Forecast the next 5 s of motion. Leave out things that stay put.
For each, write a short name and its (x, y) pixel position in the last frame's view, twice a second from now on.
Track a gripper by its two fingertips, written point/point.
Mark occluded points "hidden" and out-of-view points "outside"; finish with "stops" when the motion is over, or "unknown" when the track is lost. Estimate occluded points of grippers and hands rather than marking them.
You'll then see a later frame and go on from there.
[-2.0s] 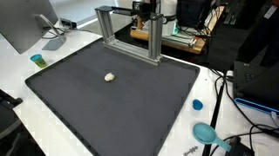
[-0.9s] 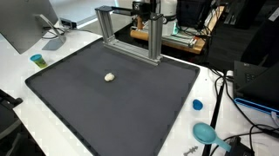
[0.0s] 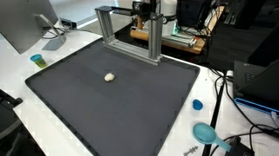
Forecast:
gripper: outside outside outside outside outside outside outside/(147, 1) (132, 3)/(147, 5) (133, 3)/(147, 5) (134, 3)/(148, 5) (135, 3)/(149, 5)

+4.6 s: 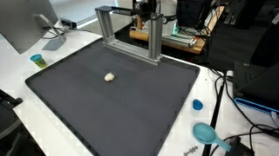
wooden roller with black grip block: (140, 26) (140, 26) (140, 26) (140, 26) (140, 26) (140, 26) (139, 26) (139, 26) (138, 26) (126, 26) (127, 29)
gripper: (134, 3)/(148, 5) (135, 3)/(149, 5) (136, 4)/(147, 6) (136, 4)/(145, 7) (135, 4)/(145, 6) (135, 5)/(143, 6) (135, 4)/(143, 6) (135, 4)/(144, 6) (134, 4)/(142, 5) (122, 0)/(130, 1) (120, 6)/(129, 7)

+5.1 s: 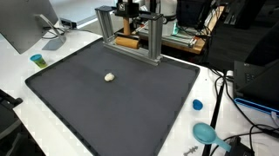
wooden roller with black grip block: (127, 30) (122, 34) (114, 41) (106, 53) (105, 56) (106, 61) (107, 63) (106, 66) (104, 69) (102, 68) (100, 60)
gripper: (120, 5)/(129, 6) (120, 6)/(129, 7) (108, 18)/(116, 20) (99, 32)/(106, 35) (100, 36)/(107, 38) (101, 44)/(108, 47) (102, 46)/(109, 49) (101, 48)/(107, 51) (98, 52)/(104, 54) (96, 47)/(101, 49) (96, 40)/(102, 42)

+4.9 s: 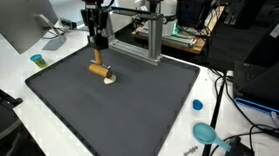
wooden roller with black grip block: (99, 59) (102, 62) (105, 65) (107, 67) (107, 66) (108, 65) (109, 64) (109, 64) (111, 63) (114, 56) (116, 42)
gripper: (93, 38)/(99, 40) (102, 48)/(108, 50) (102, 49)/(109, 51) (103, 49)/(110, 51) (104, 48)/(110, 51) (104, 47)/(110, 49) (104, 47)/(111, 49) (105, 46)/(111, 49) (106, 45)/(112, 48) (105, 42)/(112, 44) (104, 12)/(114, 12)

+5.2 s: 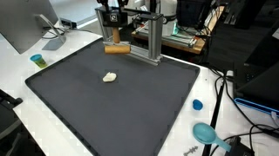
wooden roller with black grip block: (116, 36) (108, 50) (107, 51) (106, 56) (102, 59) (104, 62) (106, 65) (108, 66) (110, 67) (113, 68) (119, 71)
gripper: (108, 16)/(119, 17) (102, 34)/(113, 35) (101, 35)/(111, 34) (97, 40)/(106, 37) (94, 45)/(103, 42) (98, 51)/(106, 47) (99, 53)/(107, 49) (104, 55)/(112, 52) (106, 56)/(114, 52) (109, 56)/(116, 52) (115, 59)/(122, 55)

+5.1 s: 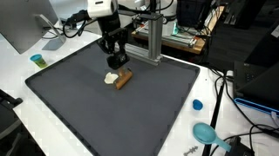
wooden roller with black grip block: (121, 71) (114, 65) (113, 66) (113, 67) (111, 67) (109, 66) (106, 65) (106, 62) (105, 52) (102, 51) (112, 57)
gripper: (116, 59)/(123, 55) (107, 50)/(115, 46) (107, 54)/(115, 50) (106, 55)/(113, 51) (104, 55)/(112, 51) (103, 55)/(111, 51) (102, 58)/(110, 54) (99, 51)/(108, 48) (95, 36)/(105, 34) (92, 36)/(102, 36) (100, 42)/(110, 41)

